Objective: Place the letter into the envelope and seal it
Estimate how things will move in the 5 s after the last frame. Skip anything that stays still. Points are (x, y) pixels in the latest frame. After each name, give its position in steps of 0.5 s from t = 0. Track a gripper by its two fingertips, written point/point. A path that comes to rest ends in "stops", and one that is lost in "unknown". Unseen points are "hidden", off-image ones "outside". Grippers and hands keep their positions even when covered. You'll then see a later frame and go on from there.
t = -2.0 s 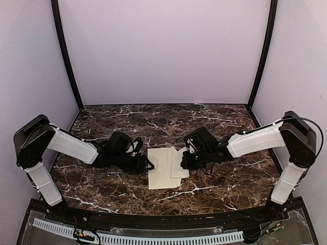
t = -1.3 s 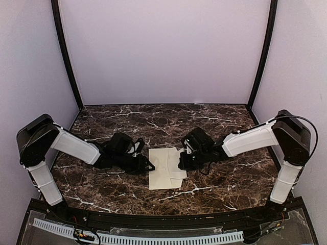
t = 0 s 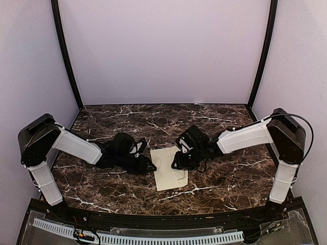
robot's left gripper: (150, 170)/(156, 169) (148, 169)/(155, 168) (151, 165)/(157, 164) (150, 167)/(156, 166) (152, 166)/(156, 165) (153, 165)/(157, 165) (155, 166)/(158, 165) (150, 167)/(157, 166) (152, 176)/(157, 175) (153, 177)/(156, 176) (155, 177)/(157, 177)
robot's right gripper: (172, 166)/(178, 167) (176, 161)/(187, 160) (178, 159)/(186, 159) (178, 161)/(184, 160) (178, 161)/(183, 161) (173, 163)/(178, 162) (172, 164)/(176, 164) (175, 162)/(182, 161) (178, 172)/(184, 171) (178, 173)/(182, 173) (178, 175)/(182, 174)

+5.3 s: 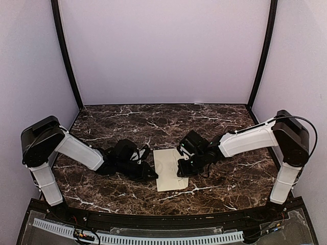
robot's left gripper: (155, 177)/(157, 177) (156, 178)/(158, 177) (155, 176)/(158, 175) (150, 164)/(155, 163) (151, 168)/(155, 167) (155, 168)/(158, 167) (155, 168)/(158, 167) (155, 167)/(158, 167) (160, 162)/(163, 161) (168, 168)/(170, 168) (167, 166)/(170, 165)
robot's right gripper: (178, 175)/(181, 175) (176, 175)/(178, 175) (172, 174)/(179, 173) (186, 150)/(195, 150) (193, 162)/(199, 162) (182, 164)/(185, 164) (173, 167)/(174, 167) (172, 168)/(173, 168) (172, 168)/(173, 168) (172, 168)/(173, 168) (172, 167)/(177, 167)

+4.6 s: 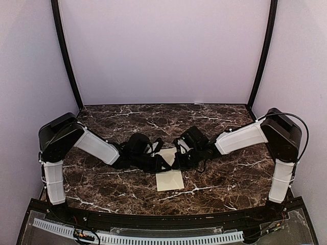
white sheet of red seal stickers: hidden (128, 157) (128, 157) (128, 157) (128, 157) (130, 158) (130, 158) (131, 160) (134, 161) (139, 158) (146, 146)
robot's left gripper: (168, 169)/(170, 168) (164, 159)/(169, 159) (128, 142)/(138, 140) (114, 149)/(125, 146) (118, 151)/(126, 149) (121, 153)/(128, 151) (121, 154)/(128, 152) (123, 157)/(130, 154) (123, 158)/(130, 156) (116, 146)/(124, 143) (131, 127)/(137, 129)
robot's right gripper: (172, 168)/(173, 168) (172, 163)/(178, 163) (168, 156)/(177, 155) (149, 154)/(159, 153) (142, 158)/(153, 158) (137, 155)/(147, 156) (134, 157)/(143, 158) (132, 157)/(140, 158) (136, 160)/(138, 161) (140, 152)/(140, 152) (154, 117)/(154, 117)

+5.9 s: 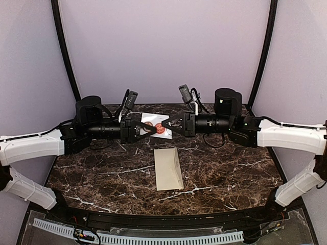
white sheet of red seal stickers: (157, 126) (154, 126) (155, 128) (154, 132) (155, 139) (156, 147) (156, 139) (156, 130) (156, 125) (155, 126) (155, 128)
robot's left gripper: (155, 129)/(156, 130) (155, 128)/(155, 128) (155, 131)/(155, 131) (155, 135)/(155, 135) (155, 142)/(155, 142) (154, 148)/(154, 148) (150, 135)/(149, 140) (153, 128)/(152, 129) (153, 128)/(153, 128) (153, 130)/(152, 130) (153, 131)/(153, 131)
robot's right gripper: (162, 124)/(162, 124) (169, 120)/(174, 117) (162, 132)/(167, 127) (160, 134)/(165, 127) (162, 137)/(165, 129) (159, 142)/(159, 141) (162, 131)/(162, 130) (161, 119)/(161, 119) (160, 120)/(160, 120) (156, 123)/(156, 123) (154, 125)/(154, 125)

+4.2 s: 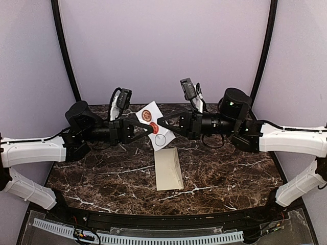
white sheet of red seal stickers: (155, 126) (155, 127) (155, 129) (152, 128) (154, 126) (154, 132) (148, 131) (150, 139) (150, 137) (154, 131) (156, 129)
robot's left gripper: (153, 129)/(153, 129) (153, 130)/(153, 130) (153, 131)/(153, 131) (149, 131)/(149, 131) (151, 130)/(151, 130) (153, 136)/(153, 136) (143, 123)/(143, 123) (145, 130)/(145, 131) (145, 129)/(145, 129) (139, 127)/(143, 130) (149, 132)/(151, 134)
robot's right gripper: (158, 122)/(158, 122) (155, 124)/(155, 124) (153, 125)/(153, 125) (160, 123)/(161, 122) (167, 123)/(173, 118) (162, 128)/(162, 128) (163, 125)/(163, 125) (160, 134)/(163, 130) (155, 141)/(155, 140) (157, 132)/(158, 132) (158, 130)/(158, 130)

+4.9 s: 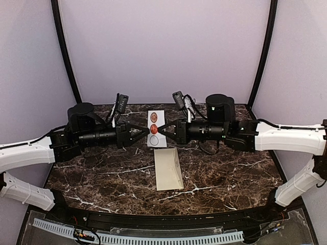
white sheet of red seal stickers: (156, 129) (157, 131) (158, 132) (159, 136) (160, 138) (161, 138) (162, 138) (163, 130) stops
robot's left gripper: (146, 130)/(149, 131) (153, 130)/(155, 132) (154, 127)/(156, 128) (156, 128)/(158, 127) (160, 132)/(160, 131) (159, 133)/(161, 132) (160, 133)/(160, 133) (159, 139)/(160, 139) (151, 128)/(153, 129) (156, 129)/(158, 133) (159, 129)/(162, 133)
robot's right gripper: (158, 130)/(158, 130) (157, 132)/(157, 132) (155, 134)/(155, 134) (157, 135)/(158, 135) (159, 138)/(159, 138) (160, 137)/(160, 137) (161, 137)/(161, 136) (163, 129)/(163, 129) stops

